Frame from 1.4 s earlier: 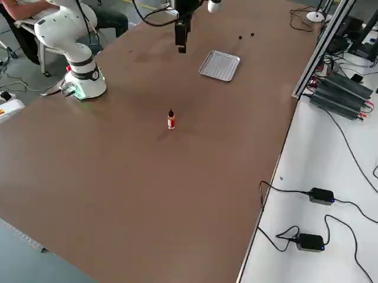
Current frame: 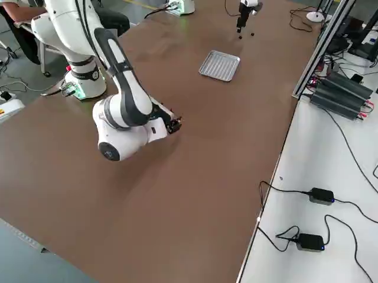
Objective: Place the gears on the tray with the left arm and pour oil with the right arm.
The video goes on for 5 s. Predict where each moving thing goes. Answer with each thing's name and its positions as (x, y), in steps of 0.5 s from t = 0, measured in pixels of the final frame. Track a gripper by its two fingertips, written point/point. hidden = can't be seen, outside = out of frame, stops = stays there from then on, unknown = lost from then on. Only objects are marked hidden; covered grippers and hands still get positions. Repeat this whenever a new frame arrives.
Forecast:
small orange oil bottle with black cap: (171, 120) (171, 120) (171, 120) (171, 120) (171, 120) (173, 119) (178, 111) (187, 99) (196, 86) (201, 79) (206, 73)
small black gear: (240, 37) (240, 37) (240, 37) (240, 37) (240, 38) (241, 37) (237, 41) (230, 48) (222, 55) (221, 58) (219, 61)
left gripper: (180, 122)/(167, 111) (179, 124)/(164, 113) (178, 125)/(161, 116) (178, 123)/(165, 117) (178, 122)/(168, 118) (177, 121)/(169, 118) (182, 114)/(175, 111) (190, 102)/(183, 98) (198, 90)/(191, 86) (203, 83)/(197, 79) (209, 77)/(202, 72)
right gripper: (239, 32)/(243, 28) (238, 36)/(243, 32) (237, 40)/(242, 35) (238, 40)/(241, 36) (239, 39)/(241, 37) (240, 39)/(242, 36) (236, 42)/(238, 40) (229, 49)/(231, 47) (221, 56)/(223, 54) (223, 59)/(225, 56) (225, 61)/(227, 58)

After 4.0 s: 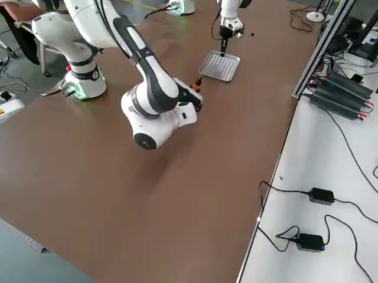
small orange oil bottle with black cap: (196, 86) (201, 79) (206, 73) (208, 71) (209, 70) (210, 69) (211, 69) (211, 69) (211, 67) (213, 65) (214, 63)
left gripper: (198, 90)/(191, 86) (203, 83)/(197, 79) (209, 77)/(202, 72) (210, 75)/(204, 71) (212, 74)/(205, 69) (213, 73)/(206, 68) (213, 73)/(206, 68) (213, 73)/(207, 68) (214, 71)/(207, 67) (215, 69)/(208, 65) (216, 66)/(210, 62)
right gripper: (221, 56)/(223, 54) (223, 59)/(225, 56) (225, 61)/(227, 58) (237, 52)/(237, 48) (249, 43)/(247, 39) (256, 37)/(253, 33) (254, 37)/(254, 33) stops

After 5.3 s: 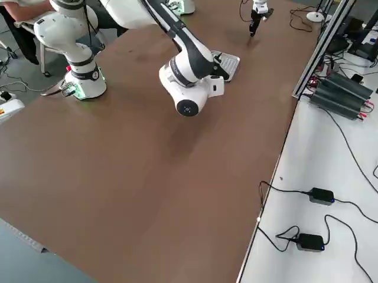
small orange oil bottle with black cap: (214, 61) (215, 61) (216, 60) (218, 58) (221, 55) (224, 52) (223, 48) (223, 45) (222, 43) stops
small black gear: (252, 34) (254, 33) (250, 36) (239, 42) (227, 49) hidden hidden hidden hidden hidden hidden
left gripper: (217, 65)/(210, 61) (217, 64)/(211, 60) (218, 63)/(212, 59) (221, 61)/(214, 57) (223, 59)/(217, 54) (226, 55)/(220, 51) (225, 52)/(220, 47) (225, 49)/(220, 43) (224, 47)/(220, 41) stops
right gripper: (252, 36)/(253, 34) (253, 35)/(254, 33) (249, 37)/(251, 35) (238, 43)/(240, 41) (227, 50)/(229, 48) (223, 57)/(225, 54) (236, 51)/(238, 47) (249, 44)/(251, 40) outside outside outside

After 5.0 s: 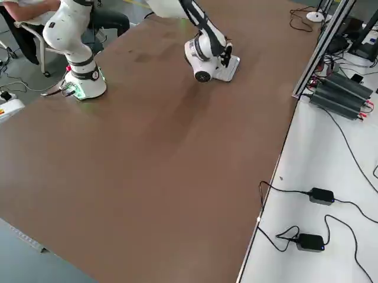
small orange oil bottle with black cap: (221, 41) (219, 46) (216, 50) (215, 54) (214, 56) (212, 58) (213, 61) (214, 64) (209, 69) (194, 79) (187, 88)
left gripper: (223, 45)/(220, 39) (221, 49)/(216, 43) (219, 53)/(214, 47) (218, 57)/(213, 51) (216, 59)/(212, 53) (214, 60)/(210, 55) (215, 64)/(211, 58) (216, 67)/(212, 61) (210, 73)/(206, 67) (196, 82)/(190, 77) (189, 92)/(183, 87)

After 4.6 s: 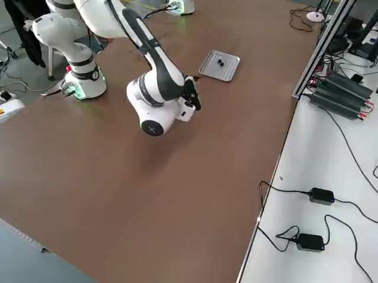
small orange oil bottle with black cap: (191, 81) (186, 90) (180, 100) (177, 108) (176, 115) (175, 120) (174, 123) (174, 124) (174, 124) hidden hidden
left gripper: (193, 84)/(187, 78) (188, 94)/(182, 89) (184, 103)/(176, 100) (181, 111)/(173, 108) (179, 117)/(172, 114) (179, 122)/(171, 119) (180, 125)/(169, 120) (180, 131)/(166, 124) (180, 137)/(162, 128) (184, 133)/(169, 121) (188, 129)/(175, 113)

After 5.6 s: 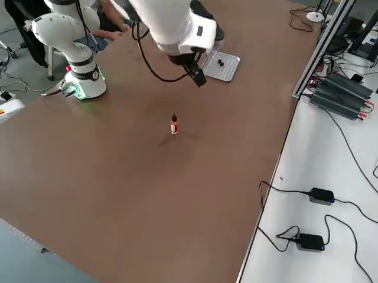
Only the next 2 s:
left gripper: (201, 85)/(198, 66) (192, 60)/(195, 41) (184, 38)/(192, 21) (177, 33)/(190, 18) (171, 27)/(188, 15)

